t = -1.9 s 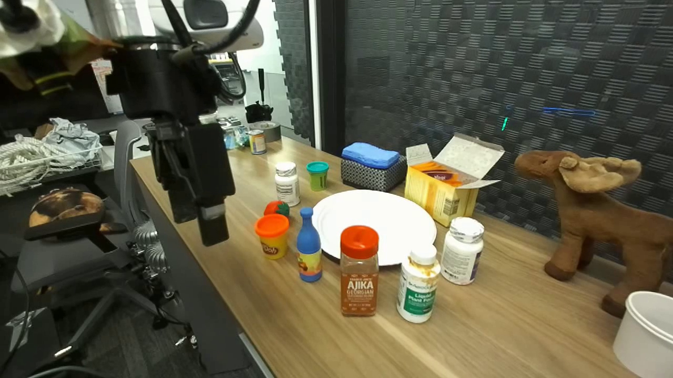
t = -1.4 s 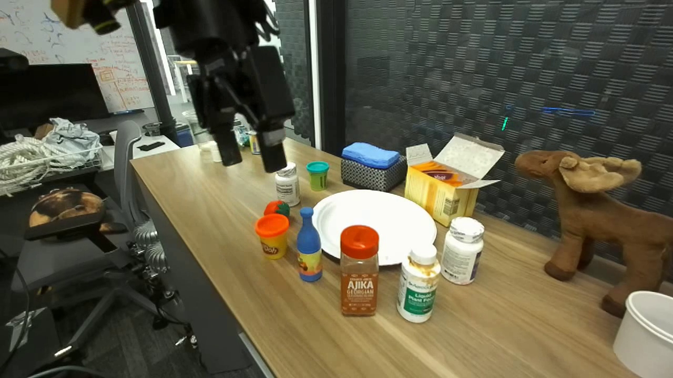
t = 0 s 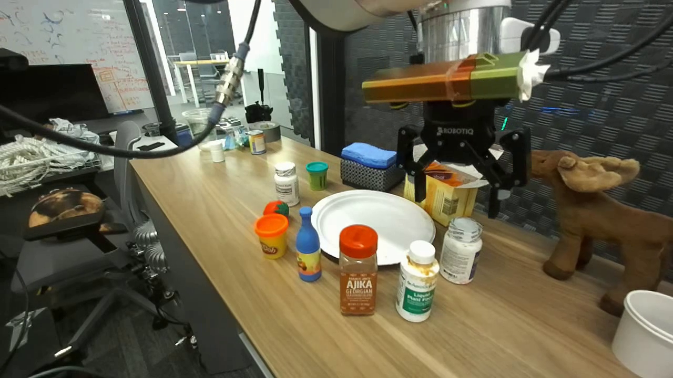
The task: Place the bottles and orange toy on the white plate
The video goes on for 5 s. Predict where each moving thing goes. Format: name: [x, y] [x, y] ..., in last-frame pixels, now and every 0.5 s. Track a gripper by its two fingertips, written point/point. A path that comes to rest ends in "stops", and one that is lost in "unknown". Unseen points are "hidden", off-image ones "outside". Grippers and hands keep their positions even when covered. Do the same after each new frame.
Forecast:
white pill bottle with purple label: [462, 251] [455, 240] [448, 228] [423, 210] [385, 195] [387, 200] [393, 200] stops
gripper: [493, 217]/[424, 204] [494, 247]/[439, 232] [494, 243]/[460, 236] [431, 185]/[404, 183] [395, 185]/[373, 183] [399, 189]/[379, 185] [409, 189]/[389, 184] [427, 173]/[385, 166] [468, 185]/[405, 170] [456, 269]/[391, 227] [442, 276]/[386, 233]

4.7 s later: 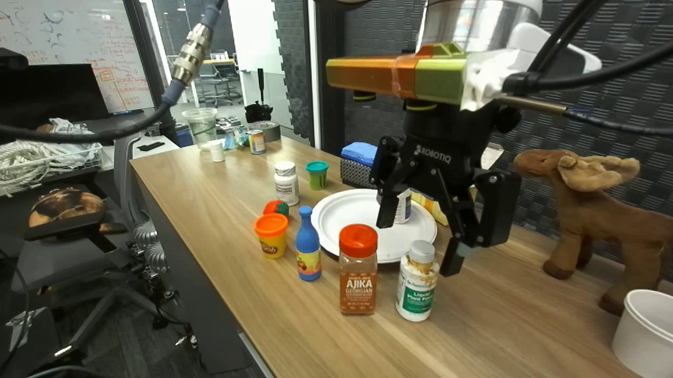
white plant food bottle with green label: [417, 283] [417, 283] [419, 279] [410, 249] [400, 214] [399, 207] [405, 212] stops
gripper: [449, 275]/[387, 232] [439, 278]/[386, 236] [427, 268]/[406, 250] [436, 221]/[419, 210] [402, 178]/[388, 172] [402, 195]/[389, 189] [414, 194]/[394, 186] [439, 176]/[391, 159] [415, 228]/[371, 194] [384, 262]/[354, 220] [369, 271]/[354, 241]

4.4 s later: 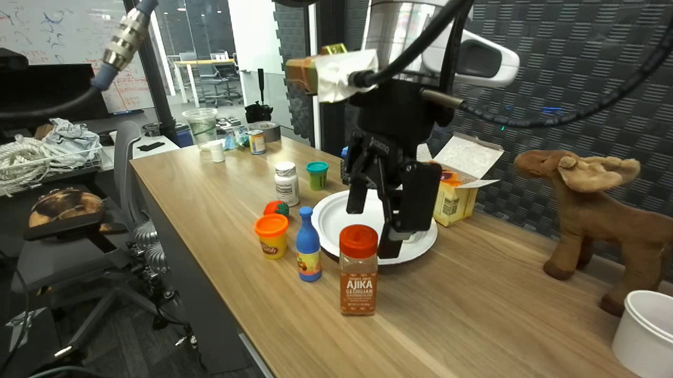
Ajika spice jar with red lid: [359, 271] [359, 268] [359, 266] [361, 243] [366, 207] [372, 209] [374, 214] [371, 214] [369, 209] [371, 205] [373, 204]
gripper: [388, 258]/[355, 217] [372, 271]/[353, 235] [364, 269]/[353, 245] [375, 221]/[362, 202] [374, 184]/[361, 171] [381, 199]/[367, 187] [387, 207]/[371, 195] [381, 202]/[365, 190] [377, 201]/[362, 190] [381, 193]/[366, 182] [385, 195]/[369, 185]

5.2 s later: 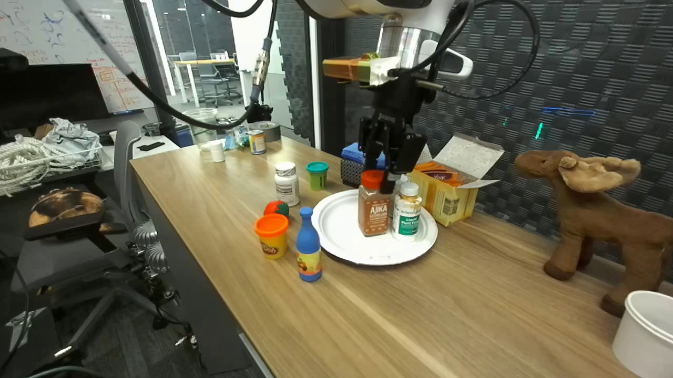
blue toy bottle: [308, 247] [308, 247] [308, 247] [308, 247] [308, 247] [308, 247] [308, 247] [310, 244] [327, 225] [344, 205] [364, 204]
gripper: [386, 195]/[369, 183] [394, 178]/[360, 161] [366, 197]/[333, 174] [342, 223]/[313, 193] [329, 231]/[305, 197] [317, 239]/[296, 202] [309, 238]/[297, 217] [306, 231]/[301, 223] [312, 213]/[307, 206] [335, 182]/[328, 177] [361, 187]/[355, 183]

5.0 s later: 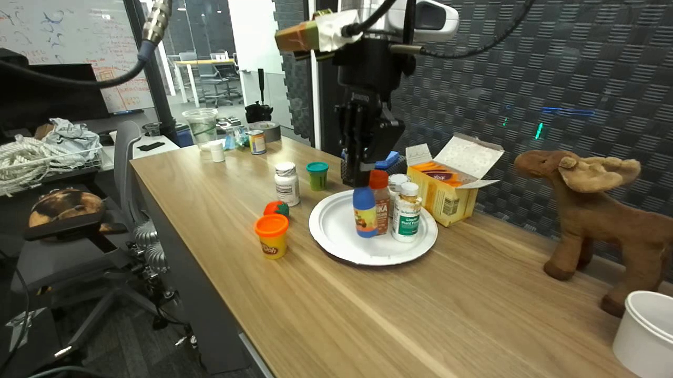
blue toy bottle: [364, 204] [375, 216] [384, 220] [387, 221] stops
gripper: [361, 187]/[355, 183] [374, 199]/[367, 194] [382, 204]/[376, 199] [385, 207]/[379, 201] [400, 207]/[377, 187] [410, 185]/[379, 162] [371, 168]/[350, 147] [321, 209]/[311, 186] [298, 227]/[292, 201] [280, 233]/[276, 203] [270, 245]/[264, 214]

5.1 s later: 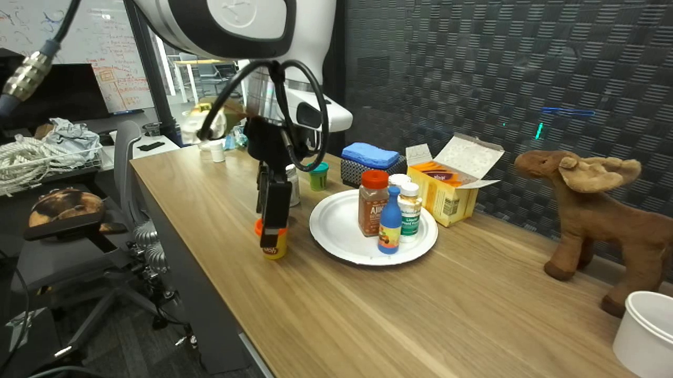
yellow Play-Doh tub with orange lid: [272, 236] [272, 236] [272, 233] [282, 229] [300, 221] [324, 215] [348, 223] [359, 232] stops
gripper: [268, 246]/[263, 215] [267, 244]/[258, 214] [265, 244]/[259, 227] [272, 242]/[265, 226] [285, 232]/[279, 216] [319, 223]/[312, 207] [344, 234]/[336, 218] [354, 242]/[346, 226] [359, 242]/[345, 213] [344, 231]/[332, 204] [290, 189]/[281, 174]

